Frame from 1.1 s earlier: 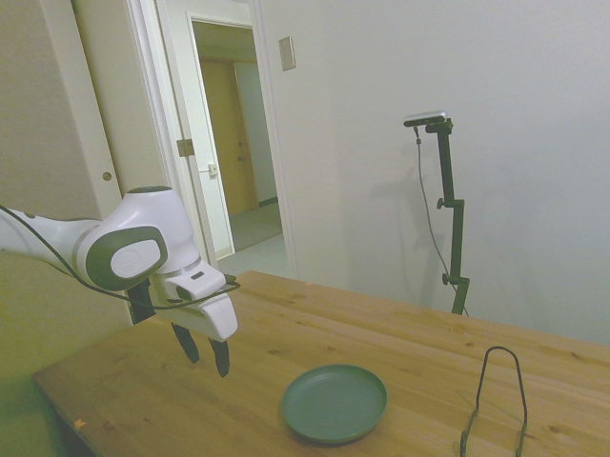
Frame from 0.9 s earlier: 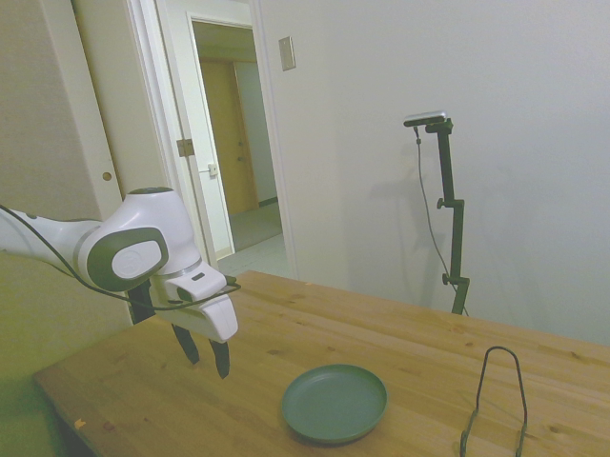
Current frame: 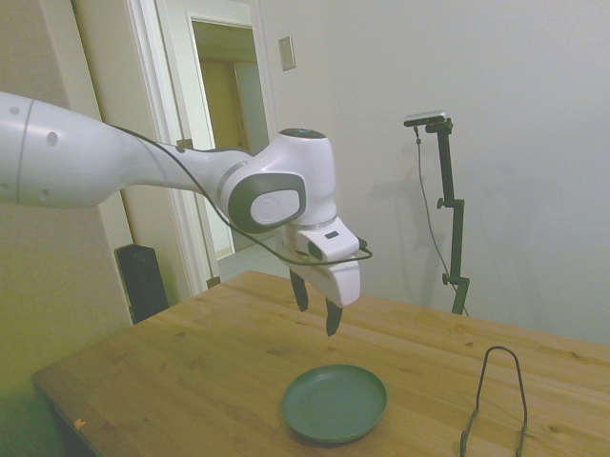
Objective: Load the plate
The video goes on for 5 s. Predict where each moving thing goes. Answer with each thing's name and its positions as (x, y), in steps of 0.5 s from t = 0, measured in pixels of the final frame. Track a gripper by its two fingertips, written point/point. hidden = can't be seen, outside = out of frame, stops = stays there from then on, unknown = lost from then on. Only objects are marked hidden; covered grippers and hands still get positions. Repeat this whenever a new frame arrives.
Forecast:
green plate: (335, 404) (335, 404) (335, 404) (335, 404) (335, 404) (335, 404) (337, 405) (353, 410) (377, 404) (380, 391) (376, 363)
gripper: (331, 330)/(306, 307) (359, 336)/(336, 310) (369, 357)/(351, 331) (360, 373)/(345, 348) (361, 372)/(348, 349) (356, 376)/(343, 355) (357, 376)/(349, 363) (355, 372)/(353, 368) (358, 363)/(358, 363) (353, 341)/(353, 341) (340, 298)/(340, 298)

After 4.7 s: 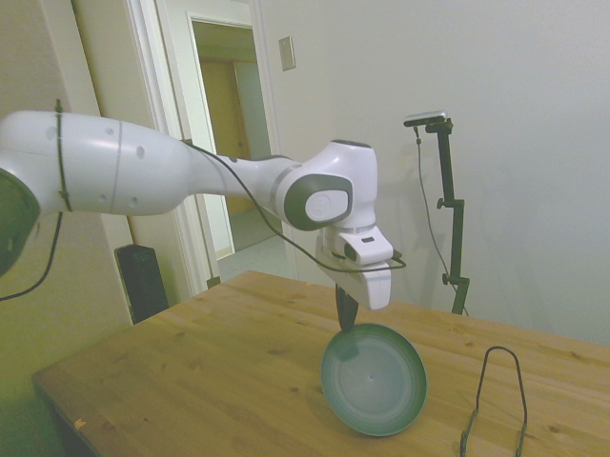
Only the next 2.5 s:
green plate: (374, 380) (378, 352) (409, 335) (464, 336) (498, 353) (508, 367)
gripper: (346, 326)/(346, 326) (343, 293)/(343, 293) (385, 275)/(385, 275) (440, 270)/(440, 270) (492, 282)/(492, 282) (483, 288)/(483, 288)

